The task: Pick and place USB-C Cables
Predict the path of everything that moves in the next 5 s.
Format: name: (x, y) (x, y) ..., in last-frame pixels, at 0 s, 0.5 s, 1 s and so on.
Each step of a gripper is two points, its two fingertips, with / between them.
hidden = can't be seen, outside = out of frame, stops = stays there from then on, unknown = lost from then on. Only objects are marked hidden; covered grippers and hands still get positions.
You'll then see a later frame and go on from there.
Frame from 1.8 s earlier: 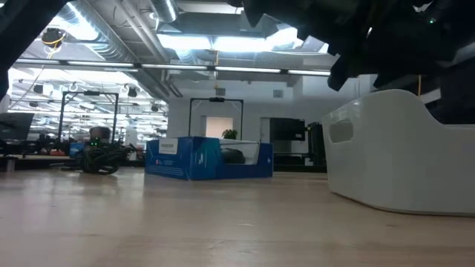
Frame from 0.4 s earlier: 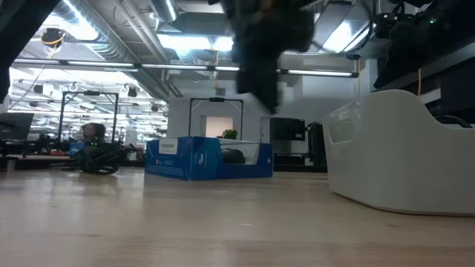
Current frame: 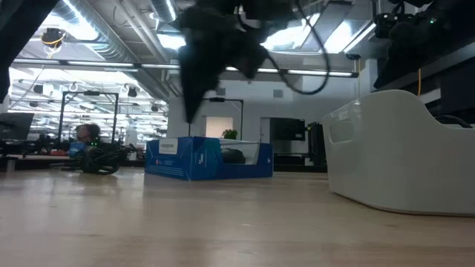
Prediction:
bundled black braided USB-C cable: (96, 159) (96, 159) (96, 159) (96, 159) (82, 164) (75, 163) (117, 165) (158, 167) (191, 168) stops
robot's left gripper: (190, 122)/(190, 119) (151, 95)/(149, 94) (122, 89)/(123, 90) (96, 147)/(96, 147) (117, 172)/(117, 172) (114, 113)/(114, 113) (69, 155)/(69, 155) (148, 125)/(148, 125) (110, 127)/(110, 127) (98, 122)/(98, 122) (123, 75)/(123, 75)
robot's right gripper: (380, 88)/(380, 88) (380, 88)/(380, 88) (380, 88)/(380, 88) (380, 88)/(380, 88) (380, 88)/(380, 88) (380, 88)/(380, 88) (380, 88)/(380, 88) (380, 88)/(380, 88) (379, 88)/(379, 88) (328, 45)/(328, 46) (252, 69)/(252, 69)

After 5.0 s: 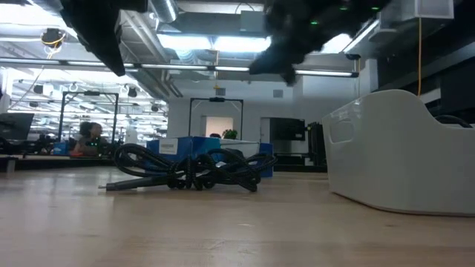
robot's left gripper: (123, 75)/(123, 75) (116, 76)/(116, 76) (110, 76)/(110, 76) (110, 76)/(110, 76) (108, 75)/(108, 75) (122, 10)/(122, 10) (126, 9)/(126, 9) (121, 15)/(121, 15) (121, 8)/(121, 8) stops
robot's right gripper: (252, 69)/(252, 69) (182, 40)/(182, 40) (183, 68)/(183, 69) (185, 72)/(185, 72) (185, 67)/(183, 83) (187, 111)/(188, 121) (196, 137)/(199, 140) (199, 156)/(201, 156) (203, 167)/(205, 166) (183, 135)/(187, 144) (189, 139)/(191, 143)

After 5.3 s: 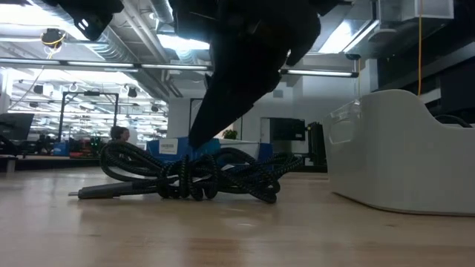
bundled black braided USB-C cable: (191, 174) (189, 174) (203, 116) (263, 59) (353, 42) (385, 74) (394, 131) (397, 154) stops
robot's left gripper: (122, 6)/(122, 6) (121, 7)/(121, 7) (121, 7)/(121, 7) (122, 8)/(122, 8) (122, 10)/(122, 10) (122, 10)/(122, 10) (120, 14)/(120, 14) (120, 14)/(120, 14) (120, 14)/(120, 14) outside outside
robot's right gripper: (191, 137)/(191, 143) (185, 207)/(188, 200) (190, 183)/(190, 182) (269, 68)/(265, 72) (382, 54)/(377, 56) (434, 96)/(426, 104) (431, 115)/(418, 128) (430, 114)/(409, 129) (447, 82)/(418, 105) outside/(415, 4) outside/(428, 37)

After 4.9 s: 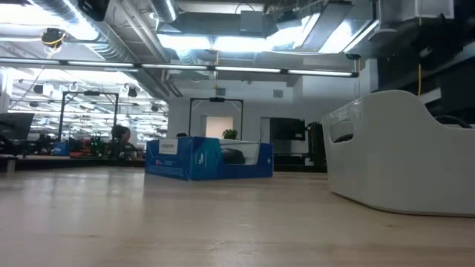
robot's left gripper: outside (109, 9)/(109, 9) (112, 33)/(112, 33) (112, 42)/(112, 42) (112, 42)/(112, 42) (112, 42)/(112, 42) (112, 42)/(112, 42) (112, 42)/(112, 42) (110, 40)/(110, 40) (87, 44)/(87, 44) (94, 51)/(94, 51)
robot's right gripper: outside/(426, 26) outside/(430, 53) outside/(433, 61) outside/(442, 47) outside/(426, 50) outside/(427, 43) (459, 27)/(412, 50) stops

